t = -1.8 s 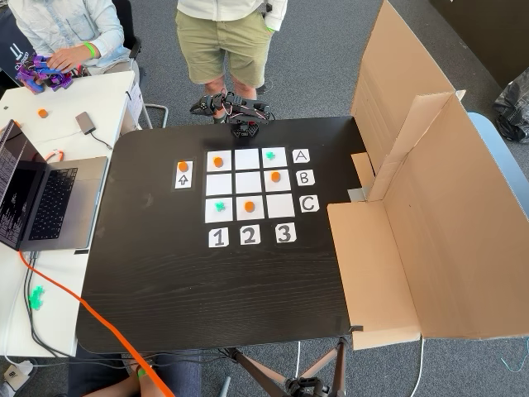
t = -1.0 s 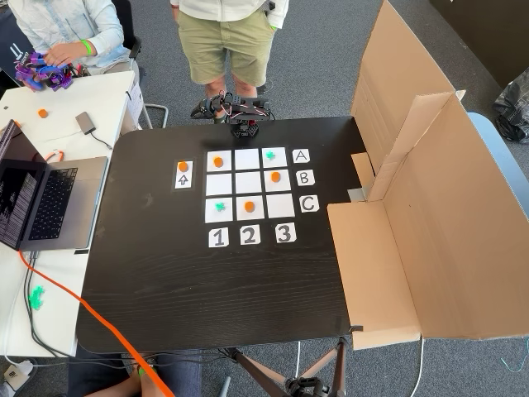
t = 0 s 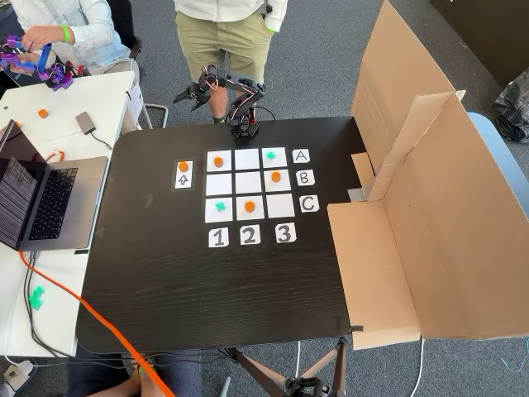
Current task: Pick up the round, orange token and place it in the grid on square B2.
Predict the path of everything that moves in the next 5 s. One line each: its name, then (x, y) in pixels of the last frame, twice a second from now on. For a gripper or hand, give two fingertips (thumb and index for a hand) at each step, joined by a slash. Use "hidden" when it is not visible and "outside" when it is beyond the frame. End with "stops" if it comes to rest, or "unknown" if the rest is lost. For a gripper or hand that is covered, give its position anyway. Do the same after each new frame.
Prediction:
round orange token: (183, 166) (183, 166) (183, 166) (183, 166) (183, 166) (183, 166) (183, 166) (183, 166) (182, 165) (179, 162) (171, 153)
black robot gripper: (174, 103)/(191, 111) (161, 109)/(187, 118) (160, 129)/(186, 132) (160, 150)/(184, 146) (164, 162)/(189, 153) (163, 169)/(189, 159) (162, 172)/(188, 164) (170, 171)/(188, 165) (177, 169)/(188, 165) (174, 166)/(184, 163) (166, 156)/(176, 154)
operator's left hand: (18, 60)/(15, 69) (12, 63)/(8, 74) (8, 71)/(6, 83) (5, 79)/(4, 92) (7, 86)/(6, 99) (7, 89)/(6, 103) (7, 92)/(6, 105) (7, 93)/(9, 106) (7, 94)/(11, 105) (6, 90)/(8, 101) (3, 84)/(3, 94)
operator's right hand: (30, 40)/(21, 47) (15, 38)/(7, 45) (11, 43)/(4, 53) (7, 48)/(2, 60) (8, 53)/(2, 65) (8, 56)/(2, 69) (8, 58)/(2, 72) (8, 59)/(2, 73) (8, 58)/(2, 72) (8, 54)/(2, 67) (7, 48)/(1, 60)

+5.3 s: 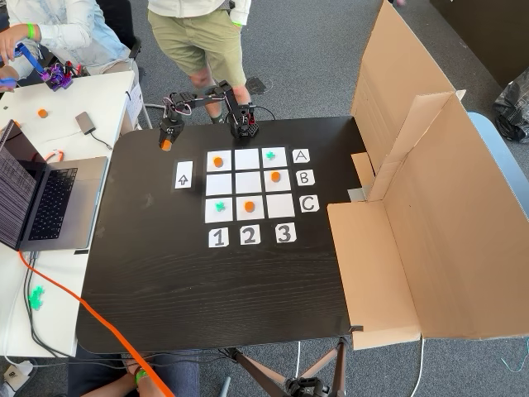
round orange token: (166, 145) (179, 150) (214, 162) (240, 166) (246, 173) (246, 179) stops
black robot gripper: (160, 147)/(170, 146) (174, 153)/(182, 150) (211, 167)/(216, 161) (240, 172)/(241, 165) (246, 179)/(246, 172) (246, 183)/(246, 176) (247, 188)/(246, 175) (242, 178)/(241, 167) (207, 153)/(212, 146) (186, 119)/(189, 120) (190, 113)/(193, 115)
operator's left hand: (2, 80)/(2, 90) (5, 78)/(6, 90) (14, 80)/(22, 93) (23, 83)/(33, 96) (27, 88)/(39, 102) (29, 90)/(41, 104) (29, 90)/(41, 105) (26, 86)/(36, 101) (14, 80)/(24, 93) (19, 78)/(28, 89) (27, 81)/(36, 90)
operator's right hand: (7, 45)/(1, 56) (9, 41)/(2, 51) (17, 39)/(9, 47) (25, 44)/(17, 57) (30, 50)/(23, 68) (31, 53)/(25, 73) (30, 52)/(25, 72) (28, 44)/(23, 62) (31, 38)/(20, 51) (43, 47)/(30, 55) (49, 47)/(37, 54)
bystander's hand: outside outside (179, 38)/(180, 45) (222, 38)/(219, 46) (235, 35)/(233, 43) outside outside outside (268, 37)/(265, 46) (257, 45)/(255, 54) (264, 32)/(261, 41)

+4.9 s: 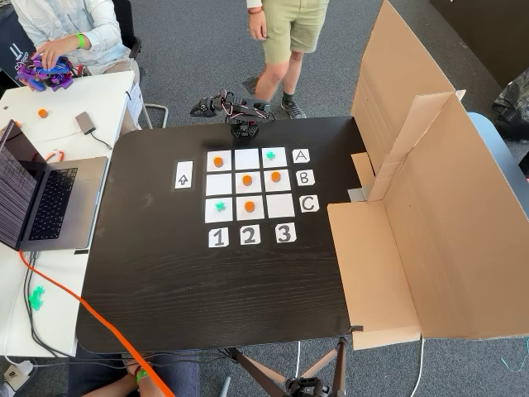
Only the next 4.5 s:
operator's left hand: (27, 81)/(36, 90) outside (47, 10)/(45, 2) (46, 7)/(43, 0) (49, 4)/(45, 0) (50, 3)/(45, 0) (35, 3)/(29, 0) outside outside outside
operator's right hand: (45, 51)/(33, 59) (64, 28)/(53, 34) (97, 48)/(88, 61) (110, 57)/(102, 72) (111, 63)/(100, 71) stops
bystander's hand: (265, 32)/(262, 41) (260, 33)/(256, 41) outside outside outside (484, 99)/(493, 107) outside outside outside outside

